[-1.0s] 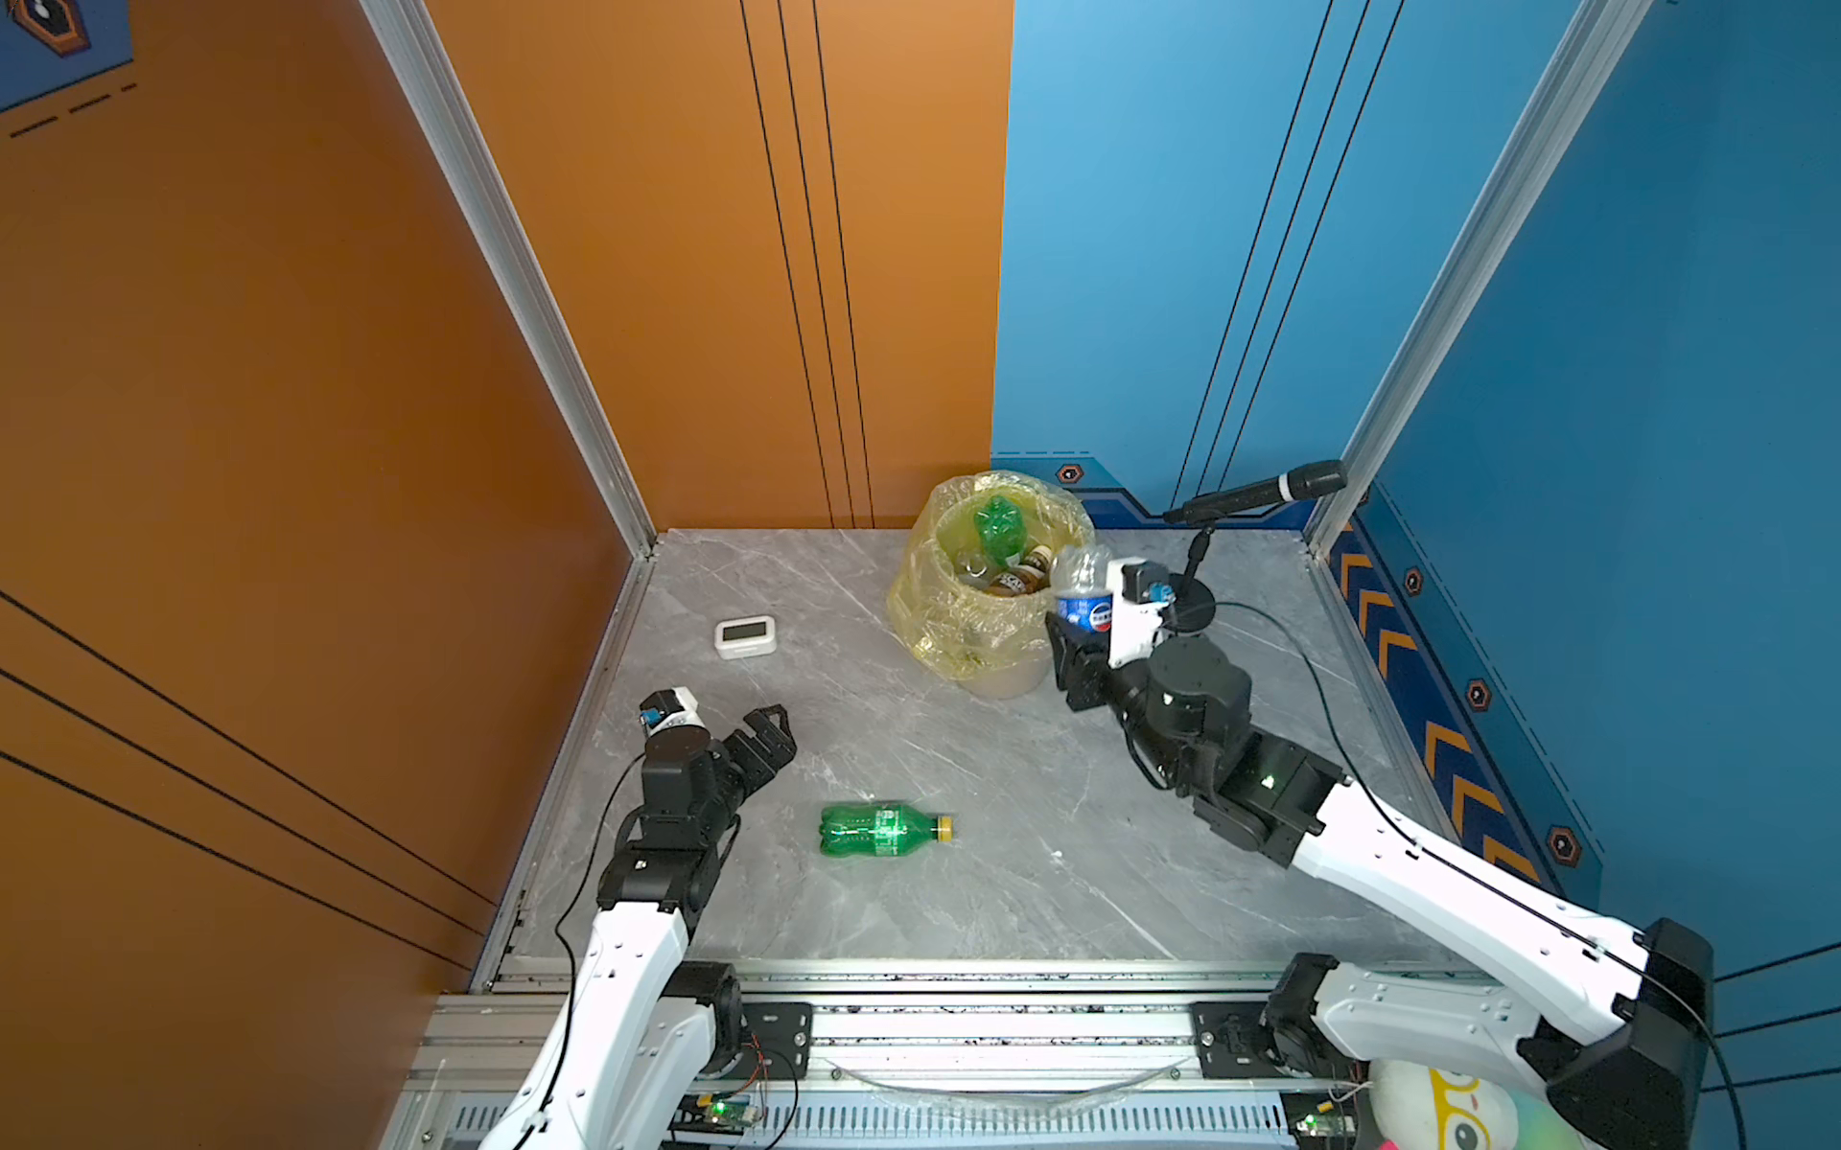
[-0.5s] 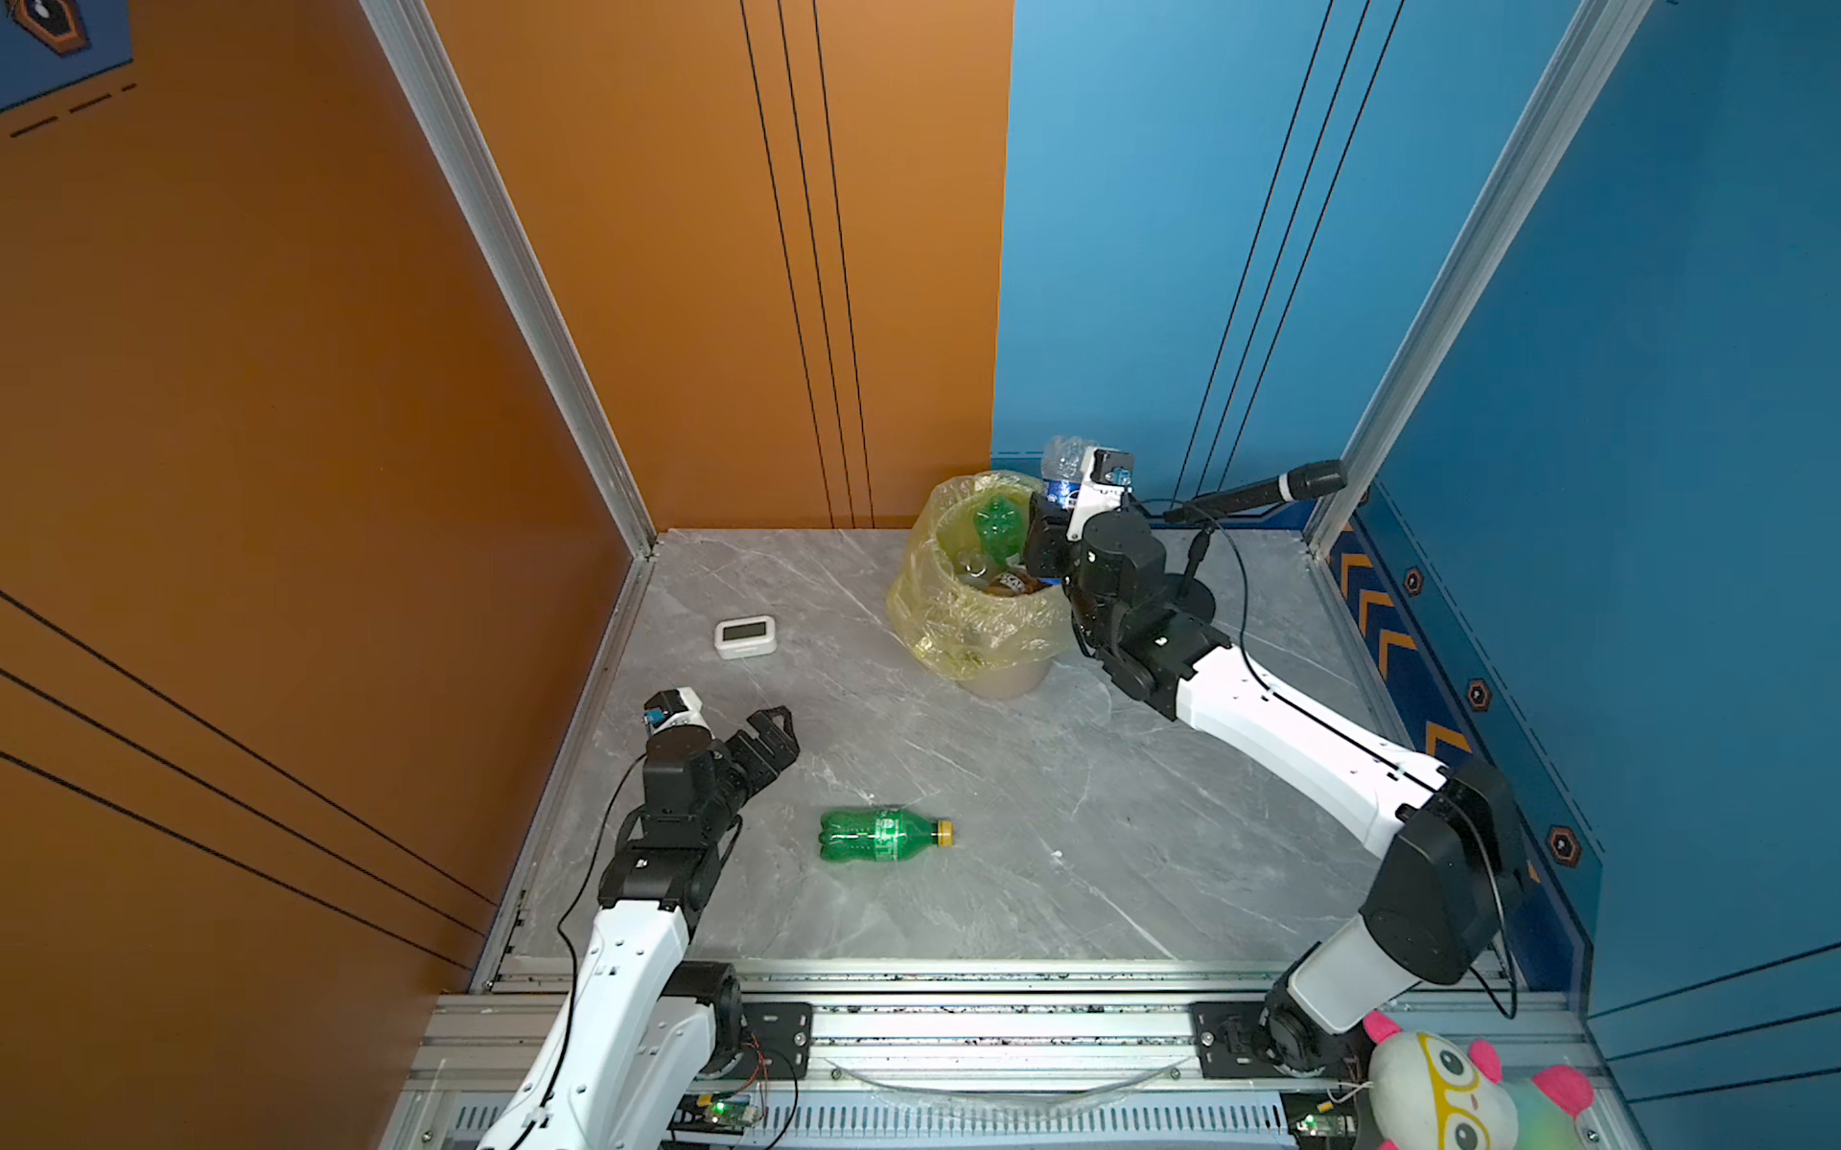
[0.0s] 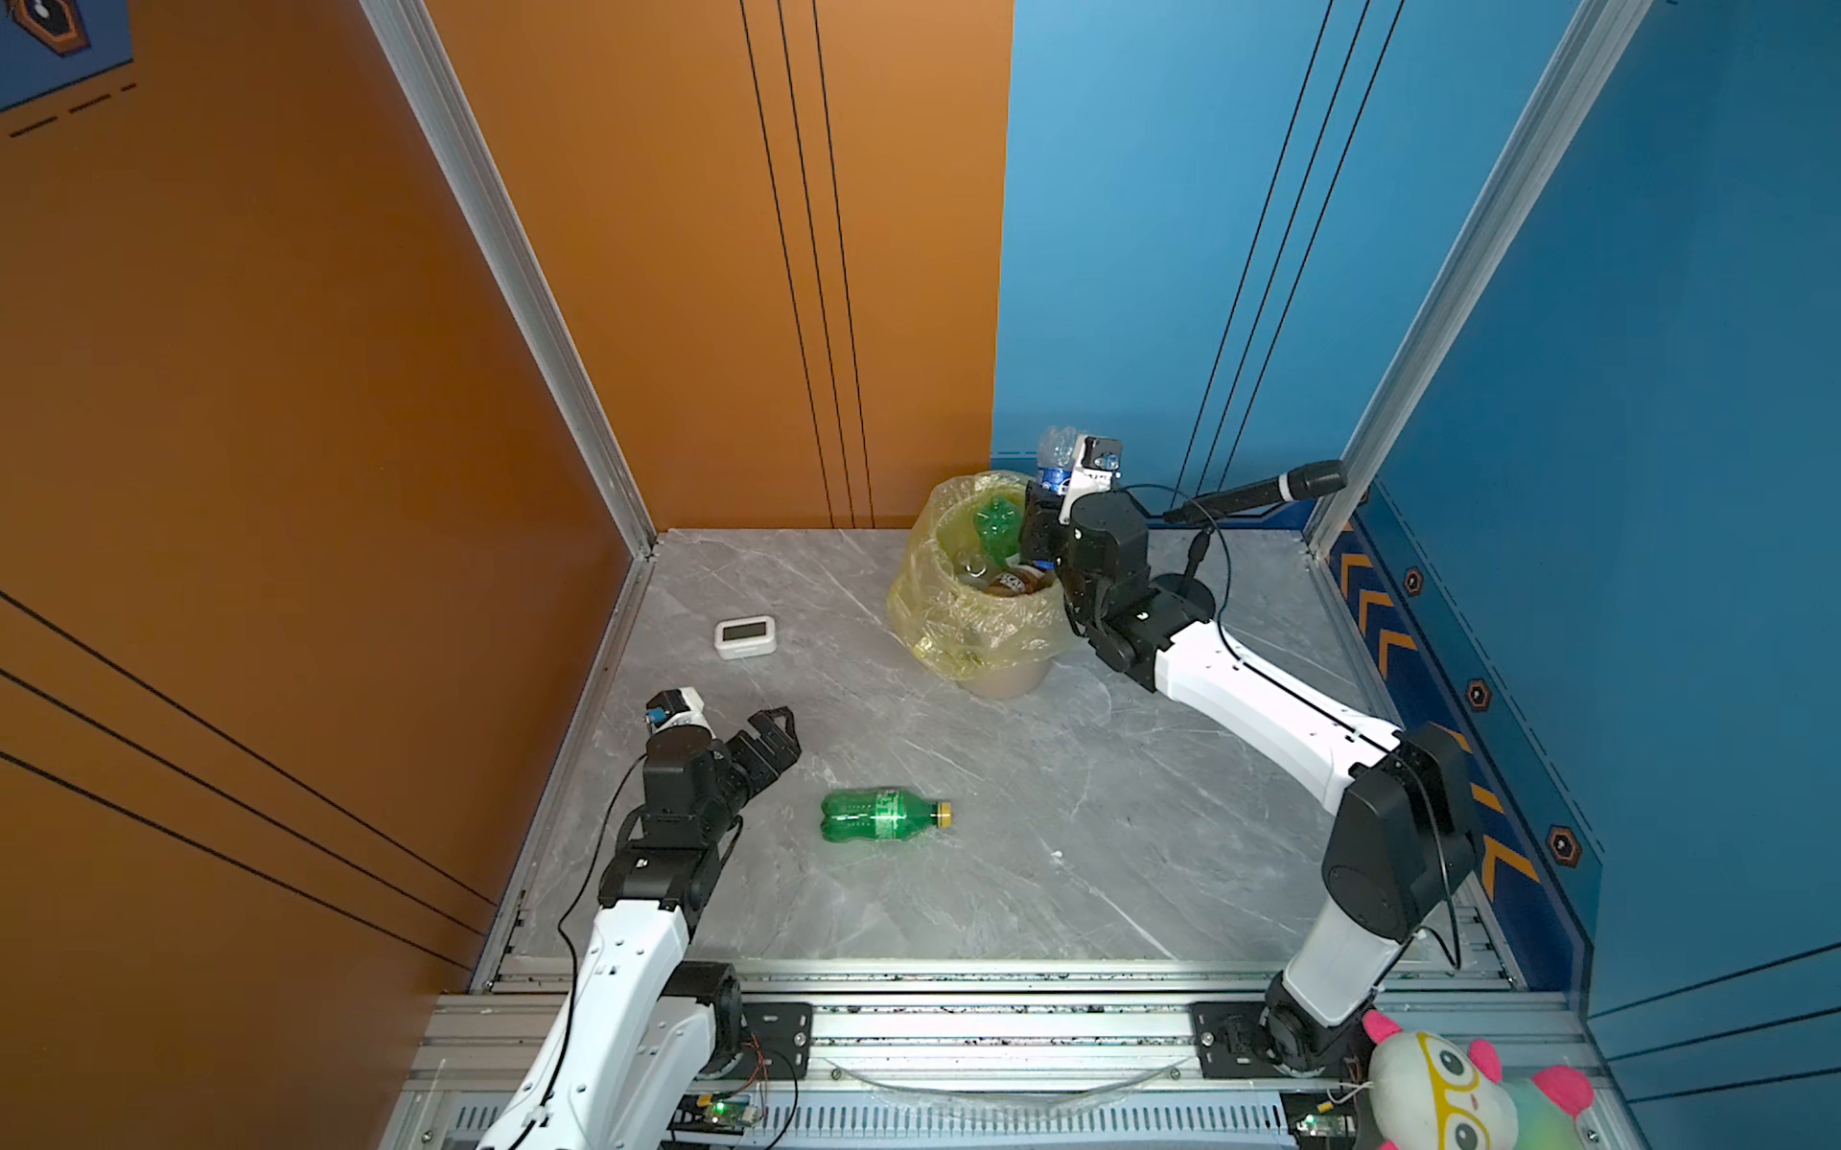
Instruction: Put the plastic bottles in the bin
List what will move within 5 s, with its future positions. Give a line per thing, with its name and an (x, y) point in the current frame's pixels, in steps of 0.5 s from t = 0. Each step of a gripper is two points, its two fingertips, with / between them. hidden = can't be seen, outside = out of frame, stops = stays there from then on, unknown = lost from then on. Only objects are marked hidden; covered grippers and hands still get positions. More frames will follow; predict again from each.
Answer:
clear bottle with blue label: (1056, 492) (1030, 560) stops
green bottle with yellow cap: (883, 816) (883, 827) (883, 824) (884, 822) (885, 820) (888, 818) (897, 803) (937, 688) (981, 581) (1026, 509) (1018, 509)
robot's left gripper: (738, 752)/(788, 713) (743, 759)/(795, 721) (788, 793)/(846, 759) (816, 856)/(871, 810) (842, 849)/(891, 796) (865, 836)/(902, 789) (886, 818)/(913, 786) (925, 690)/(962, 675) (967, 560)/(1014, 566) (1000, 505)/(1046, 524) (995, 489)/(1039, 511)
robot's right gripper: (1031, 484)/(1074, 489) (1044, 483)/(1120, 496) (1135, 610)/(1210, 631) (1158, 631)/(1233, 653) (1172, 634)/(1247, 657) (1179, 636)/(1253, 660) (1181, 636)/(1255, 661) (1165, 650)/(1235, 669) (1155, 651)/(1223, 664) (1169, 649)/(1238, 663) (1168, 650)/(1238, 664)

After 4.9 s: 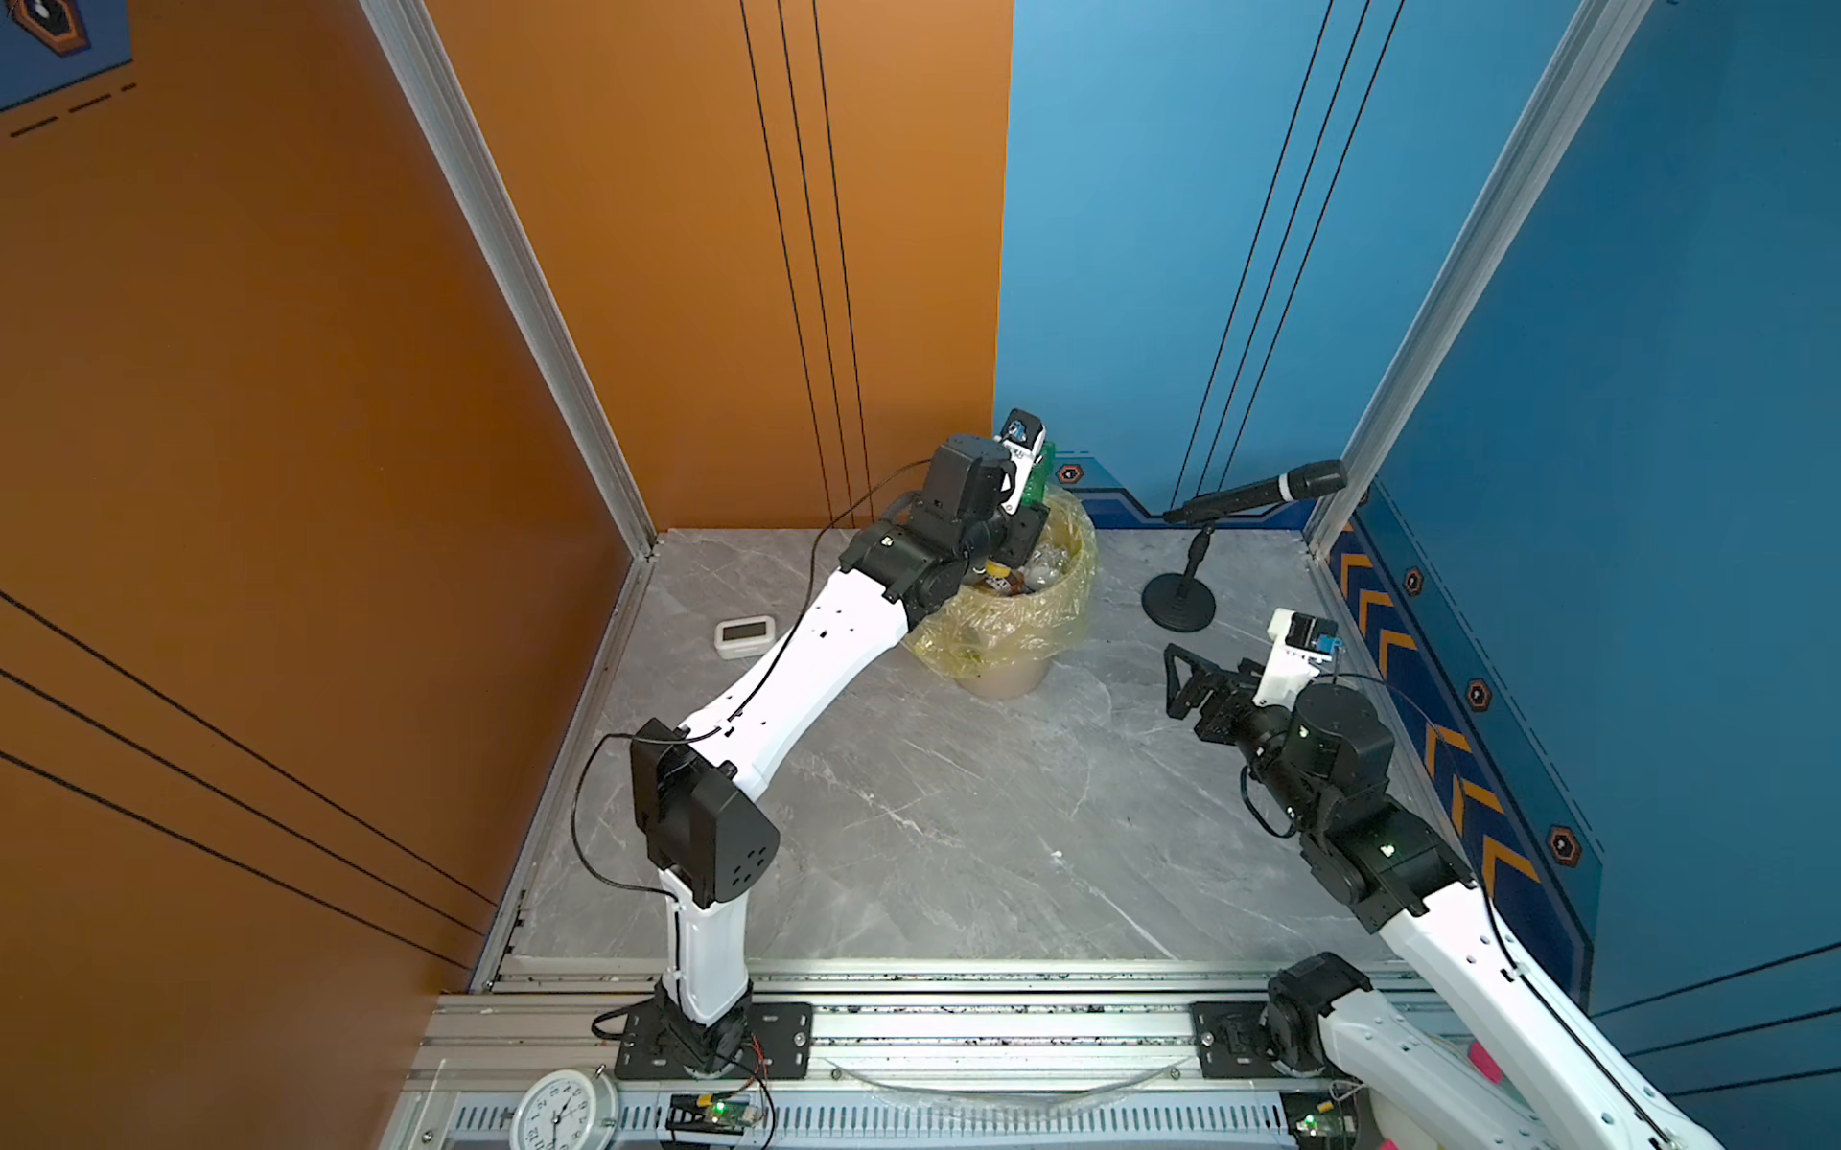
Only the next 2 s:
green bottle with yellow cap: (1024, 497) (995, 555) stops
robot's left gripper: (996, 487)/(1040, 509) (975, 485)/(1044, 521) (864, 592)/(943, 617) (742, 691)/(823, 692) (717, 713)/(787, 710)
robot's right gripper: (1169, 650)/(1239, 664) (1162, 652)/(1232, 666) (1148, 659)/(1218, 669) (1176, 690)/(1255, 698) (1212, 726)/(1290, 738)

